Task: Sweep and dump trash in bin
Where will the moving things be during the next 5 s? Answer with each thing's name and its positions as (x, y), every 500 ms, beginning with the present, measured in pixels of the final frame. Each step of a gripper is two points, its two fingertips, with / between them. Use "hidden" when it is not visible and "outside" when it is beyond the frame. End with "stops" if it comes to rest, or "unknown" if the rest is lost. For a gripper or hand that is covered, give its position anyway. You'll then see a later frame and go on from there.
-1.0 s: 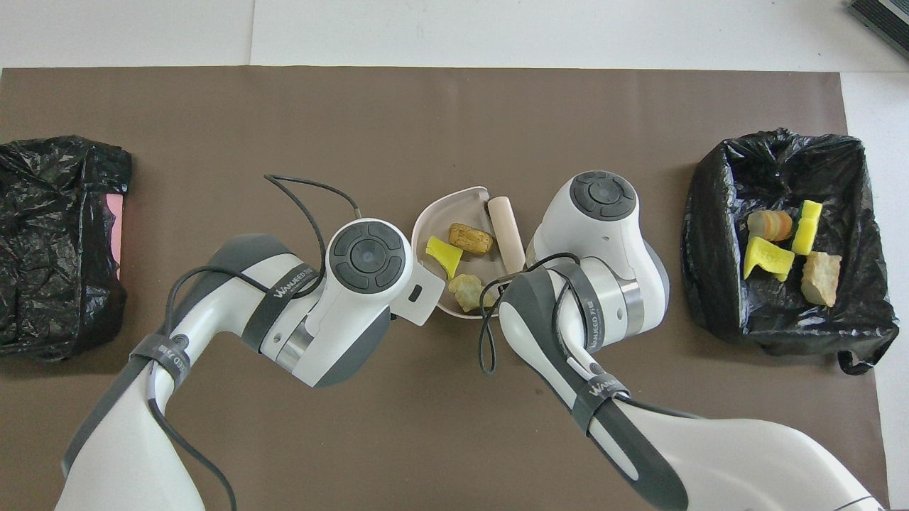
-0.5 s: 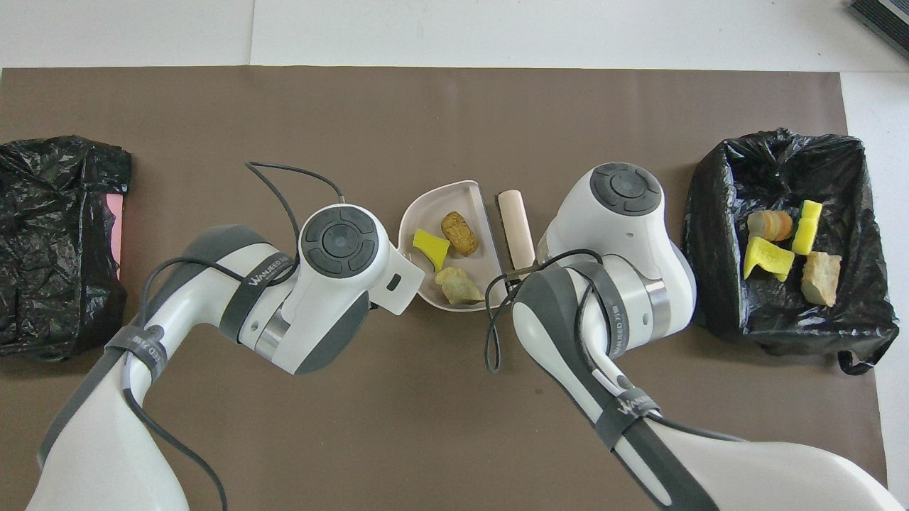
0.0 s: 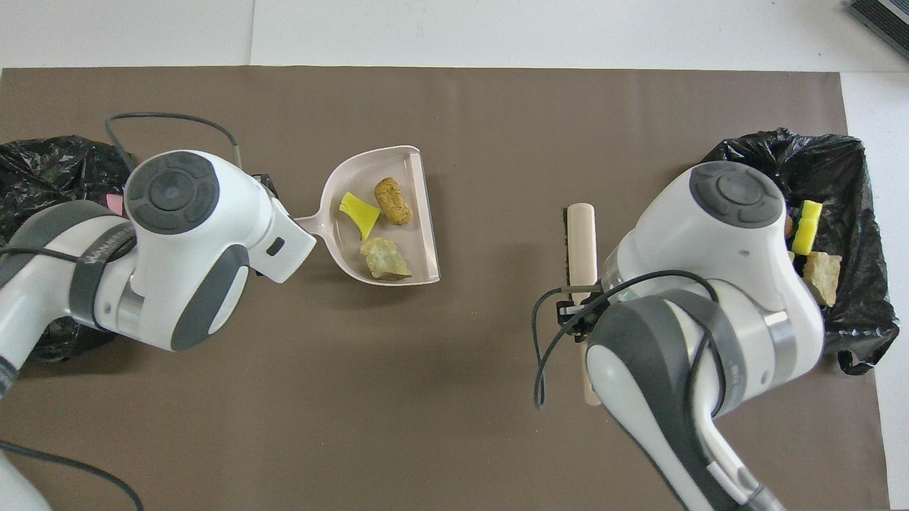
beige dustpan: (374, 217) (225, 192) (91, 190) (16, 225) (9, 261) hidden hidden (11, 261) (67, 234) (184, 195) (311, 167)
beige hand brush: (585, 301) (523, 370) (490, 402) (481, 405) stops
brown nugget-shaped scrap: (393, 200) (248, 174) (101, 174) (13, 187) hidden (27, 239) (44, 228) (50, 224) (50, 224) (50, 224) hidden
yellow sponge scrap: (359, 213) (212, 193) (73, 199) (0, 219) hidden hidden hidden hidden hidden hidden hidden
pale greenish scrap: (385, 258) (246, 237) (109, 236) (17, 260) (1, 289) (0, 308) (5, 291) hidden hidden (7, 285) hidden
robot's left gripper: (276, 238)/(273, 219) (123, 225)/(118, 205) outside outside outside outside outside outside outside (107, 270)/(90, 255) (277, 255)/(257, 248)
robot's right gripper: (595, 334)/(579, 334) (518, 421)/(502, 422) (500, 431)/(485, 431) (491, 431)/(477, 431) (510, 406)/(458, 406) (545, 355)/(486, 354) (632, 296)/(568, 295) (753, 242)/(684, 244) (864, 250)/(783, 249) (867, 250)/(787, 248) (885, 249)/(803, 256)

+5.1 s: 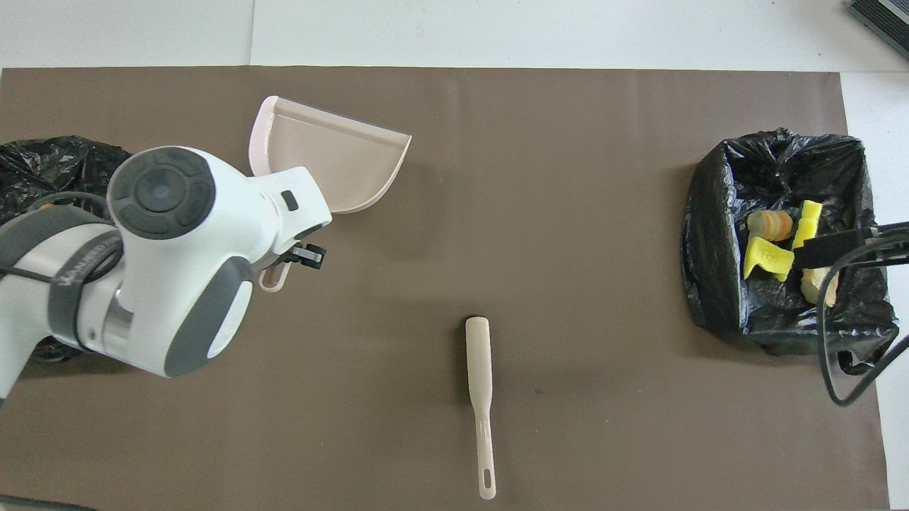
beige dustpan: (324, 165) (422, 160) (452, 153) (469, 166) (471, 170) stops
robot's left gripper: (297, 253)/(277, 247) (416, 246)/(397, 243) (452, 231)/(433, 230) (477, 238)/(460, 237) (483, 235)/(455, 234) (450, 221)/(392, 219) (289, 241)/(219, 230) (151, 245)/(68, 233) (74, 254)/outside (69, 254)/outside (59, 253)/outside

